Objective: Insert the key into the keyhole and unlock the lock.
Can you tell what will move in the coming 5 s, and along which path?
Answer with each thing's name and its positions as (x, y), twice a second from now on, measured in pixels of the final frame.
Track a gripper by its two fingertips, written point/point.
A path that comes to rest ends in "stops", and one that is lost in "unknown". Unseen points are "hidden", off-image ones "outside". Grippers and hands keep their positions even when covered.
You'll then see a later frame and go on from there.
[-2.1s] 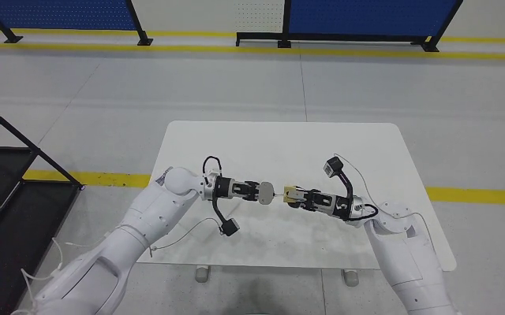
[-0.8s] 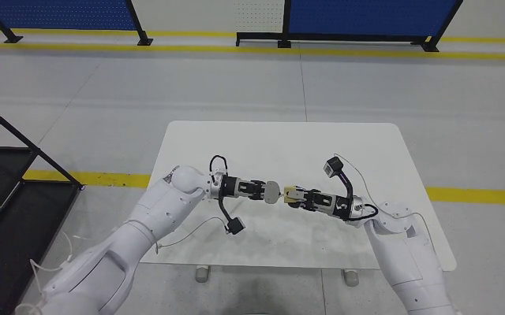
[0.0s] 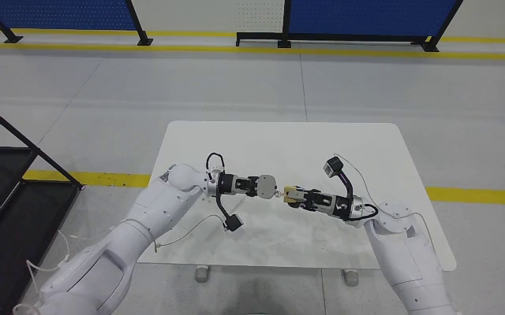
robot's left gripper: (275, 188)/(273, 192) (255, 170)/(256, 194) (251, 164)/(249, 208) (261, 156)/(257, 206) (267, 154)/(259, 205) (264, 173)/(255, 220) (261, 170)/(254, 216) (260, 147)/(258, 191) (262, 148)/(266, 179) (258, 173)/(258, 183) (261, 189)/(257, 190)

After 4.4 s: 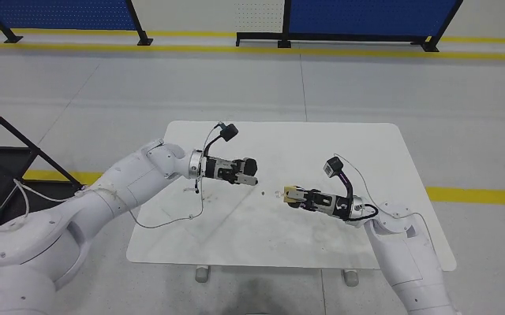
robot's left gripper: (256, 168)/(256, 182) (260, 188)/(257, 189) (265, 191)/(257, 192) (267, 190)/(261, 192) (271, 194)/(270, 195) (277, 195)/(277, 195) (278, 195)/(278, 195) stops

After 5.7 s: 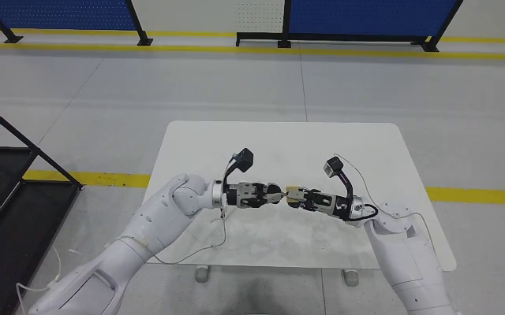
robot's left gripper: (283, 195)/(283, 196) (283, 194)/(283, 195) (282, 195)/(282, 196) (281, 195)/(281, 196) (282, 195)/(283, 195) (283, 195)/(283, 196) (284, 195)/(284, 196) (272, 178)/(278, 208) (235, 167)/(248, 214) stops

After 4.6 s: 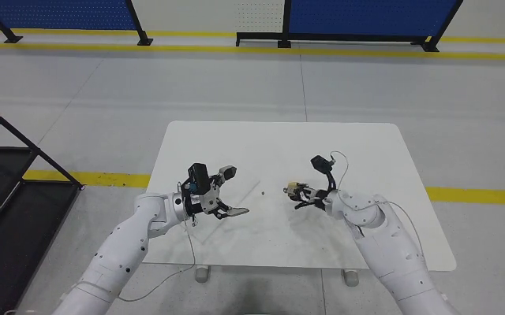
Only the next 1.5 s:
brass padlock: (296, 190) (293, 194) (289, 198) (284, 200)
robot's right gripper: (286, 189)/(287, 190) (284, 194)/(285, 194) (286, 192)/(291, 194) (282, 178)/(313, 186)

